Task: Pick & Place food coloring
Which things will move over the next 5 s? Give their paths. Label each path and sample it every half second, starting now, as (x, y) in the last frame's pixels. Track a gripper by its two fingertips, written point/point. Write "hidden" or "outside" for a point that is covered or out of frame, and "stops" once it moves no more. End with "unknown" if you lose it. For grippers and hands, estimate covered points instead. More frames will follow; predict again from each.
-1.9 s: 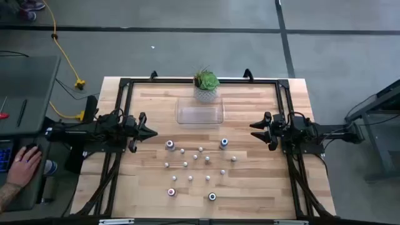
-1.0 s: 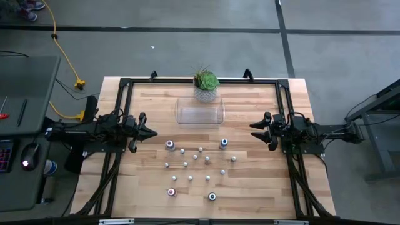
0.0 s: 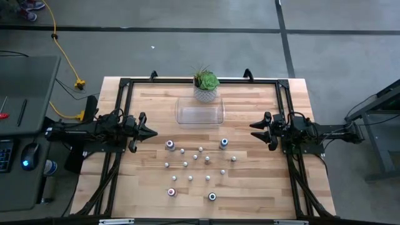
right gripper: (249, 126)/(251, 134) (249, 126)/(251, 134) (249, 126)/(251, 134) (249, 126)/(251, 134) (249, 127)/(250, 136) (248, 128)/(249, 138) (244, 136)/(247, 146) (240, 143)/(244, 153) (237, 147)/(241, 157) (235, 149)/(238, 159) (232, 152)/(236, 161)

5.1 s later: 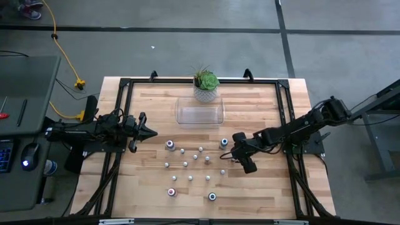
small white-capped food coloring bottle: (233, 159) (233, 159) (233, 159) (233, 159) (233, 159) (233, 159) (234, 159) (229, 143) hidden hidden hidden
right gripper: (232, 153)/(235, 162) (231, 153)/(234, 162) (231, 153)/(233, 162) (230, 154)/(233, 162) (231, 155)/(233, 161) (232, 157)/(233, 161) (233, 157)/(234, 162) (229, 141)/(229, 146) (220, 123)/(218, 128) (211, 106)/(207, 110) (211, 106)/(206, 109)

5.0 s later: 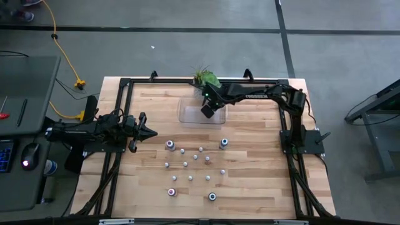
right gripper: (211, 106)/(206, 109) (212, 108)/(207, 111) (213, 107)/(207, 112) (215, 105)/(209, 111) (226, 123)/(225, 132) (229, 148)/(233, 157) (223, 165)/(228, 173) (220, 168)/(224, 176) (221, 169)/(224, 175) (221, 170)/(224, 175) (217, 164)/(219, 168)

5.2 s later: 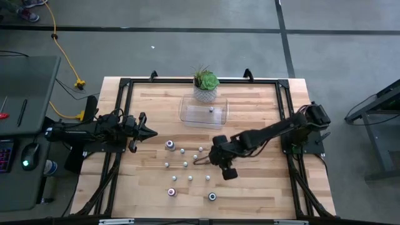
right gripper: (214, 160)/(216, 164) (219, 132)/(219, 137) (218, 112)/(217, 116) (214, 108)/(212, 112) (214, 110)/(210, 114) (213, 112)/(210, 115) (214, 113)/(210, 116) (215, 113)/(211, 117) (216, 112)/(211, 117) (217, 110)/(212, 117) (216, 119)/(215, 126)

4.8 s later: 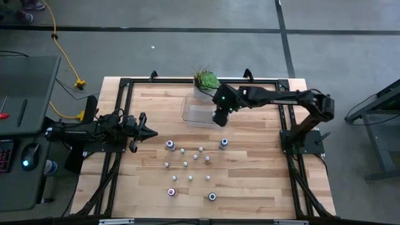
right gripper: (217, 109)/(214, 116) (214, 133)/(216, 141) (214, 149)/(216, 156) (210, 154)/(211, 161) (207, 155)/(209, 162) (206, 156)/(208, 162) (206, 157)/(208, 161) (206, 157)/(208, 161) (206, 146)/(207, 150) (206, 135)/(206, 139) (211, 111)/(209, 115)

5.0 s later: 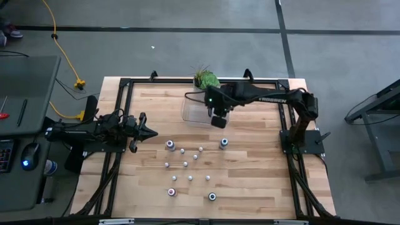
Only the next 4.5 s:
right gripper: (211, 111)/(209, 115) (214, 108)/(212, 112) (217, 109)/(214, 113) (219, 110)/(216, 114) (220, 111)/(217, 115) (221, 111)/(217, 115) (222, 110)/(216, 116) (222, 109)/(217, 116) (217, 117)/(215, 124) (211, 135)/(212, 142)

